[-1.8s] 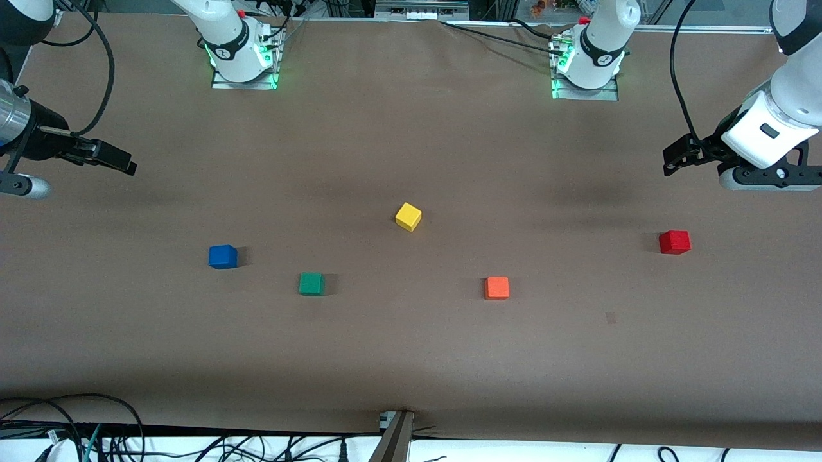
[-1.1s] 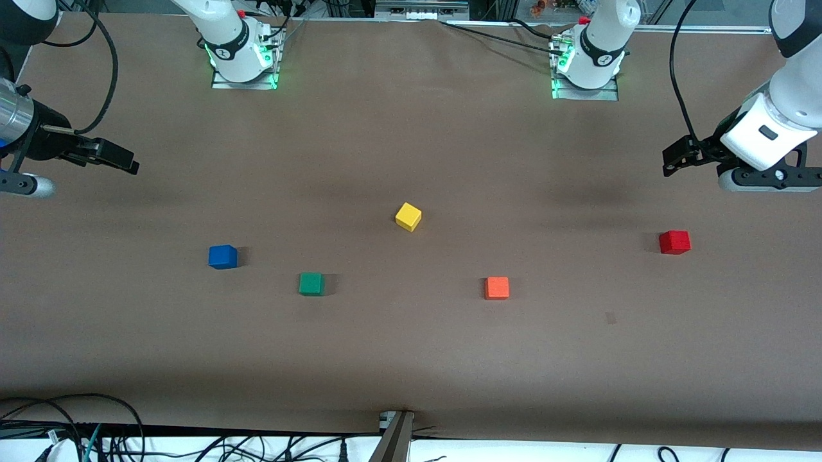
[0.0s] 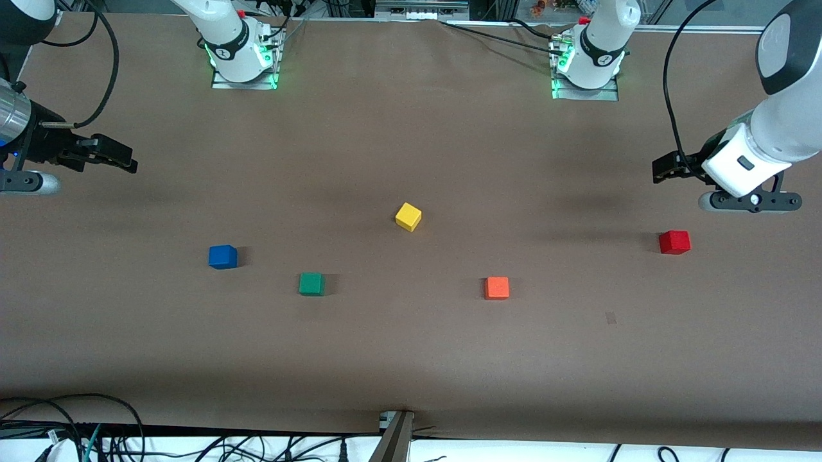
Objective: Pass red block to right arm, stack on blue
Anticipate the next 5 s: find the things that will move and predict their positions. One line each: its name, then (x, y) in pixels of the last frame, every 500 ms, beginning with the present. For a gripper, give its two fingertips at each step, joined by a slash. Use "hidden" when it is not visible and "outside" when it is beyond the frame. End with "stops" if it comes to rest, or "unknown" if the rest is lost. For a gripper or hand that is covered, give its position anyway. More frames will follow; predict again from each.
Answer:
red block: (674, 243) (674, 243) (674, 243) (674, 243) (674, 243) (674, 243) (674, 243) (675, 243) (689, 254) (650, 261) (573, 250)
robot's left gripper: (656, 178)/(704, 179) (669, 206)/(717, 206) (687, 237)/(733, 237) (684, 253)/(724, 255) (669, 255)/(705, 256) (664, 249)/(698, 249) (658, 239)/(691, 240) (662, 240)/(682, 240) (677, 244)/(698, 248) (647, 251)/(662, 266) (566, 241)/(576, 260)

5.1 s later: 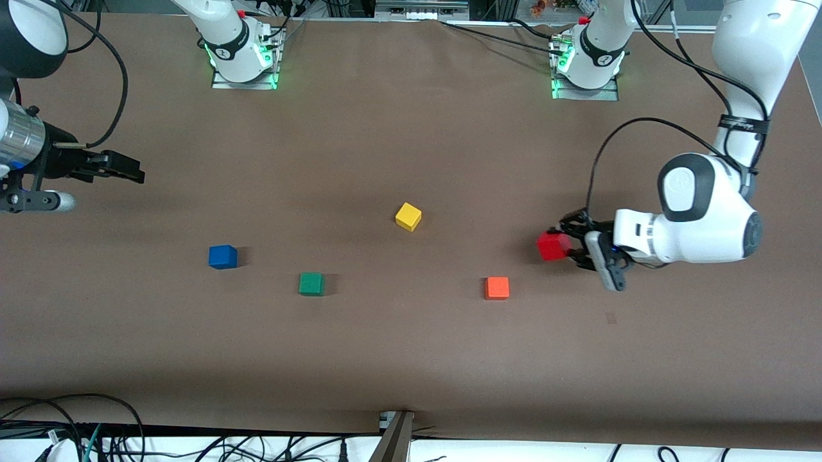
red block: (554, 246) (495, 232) (437, 218) (384, 204) (381, 206) (378, 208) (377, 210) (379, 211) stops
robot's left gripper: (547, 231)/(555, 250) (480, 211)/(479, 234) (423, 195)/(420, 220) (384, 189)/(382, 216) (382, 199)/(381, 225) (376, 196)/(375, 223) (377, 198)/(376, 224) (378, 199)/(377, 225) (378, 200)/(377, 226) (378, 201)/(378, 227) (382, 197)/(381, 235)
robot's right gripper: (95, 178)/(140, 178) (132, 184)/(171, 182) (196, 185)/(213, 181) (252, 201)/(250, 208) (307, 207)/(306, 217) (335, 208)/(336, 217) (352, 210)/(353, 219) (360, 211)/(359, 220) (371, 211)/(371, 220) (376, 215)/(377, 221) (375, 218)/(375, 223)

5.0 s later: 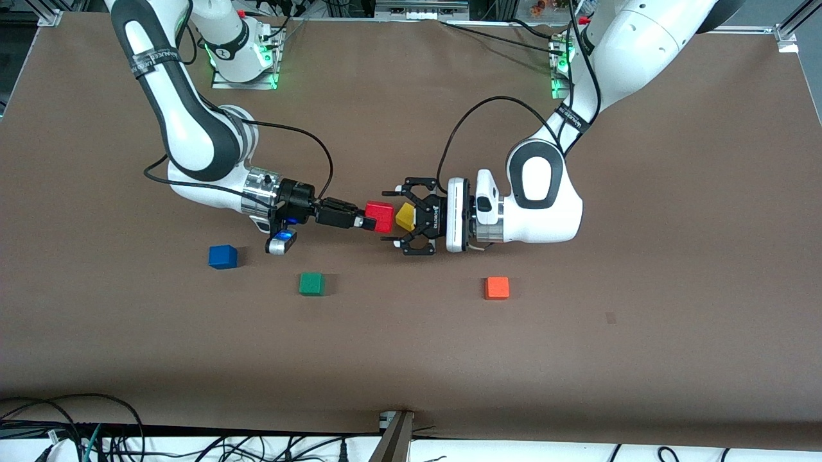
red block: (379, 217) (361, 222) (324, 221) (286, 221) (242, 229) (211, 237) (207, 248) (209, 250) stops
robot's left gripper: (383, 196)/(382, 236) (394, 200)/(394, 246) (436, 191)/(431, 236) (482, 165)/(481, 207) (528, 160)/(545, 196) (573, 177)/(609, 203) (637, 175)/(690, 188) (666, 177)/(717, 182) stops
robot's right gripper: (375, 219)/(375, 224) (358, 224)/(358, 228) (332, 227)/(337, 230) (279, 227)/(290, 226) (220, 227)/(239, 224) (199, 242)/(219, 239) (194, 252)/(215, 249) (196, 255)/(216, 252) stops

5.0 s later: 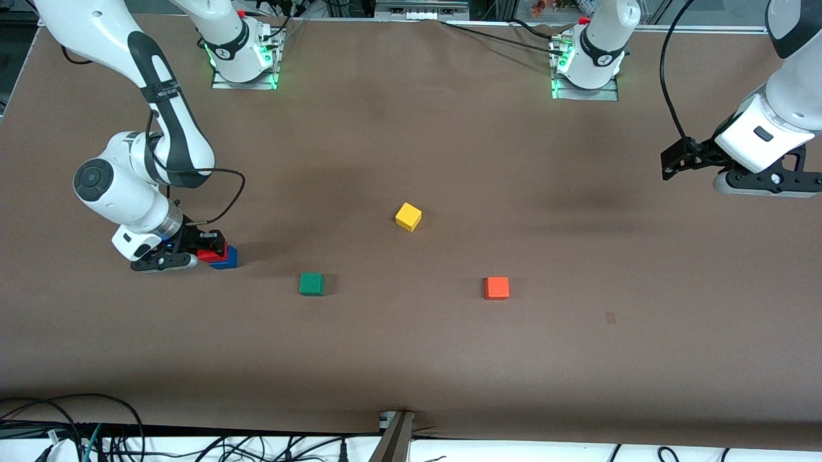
robot's right gripper: (200, 255)/(220, 253) (200, 255)/(220, 253) (200, 255)/(220, 254) (200, 256)/(220, 254) (199, 256)/(221, 254) (188, 259)/(223, 256) (170, 253)/(206, 252) (117, 214)/(157, 215) (109, 189)/(150, 188) (86, 153)/(130, 151) (96, 155)/(141, 151)

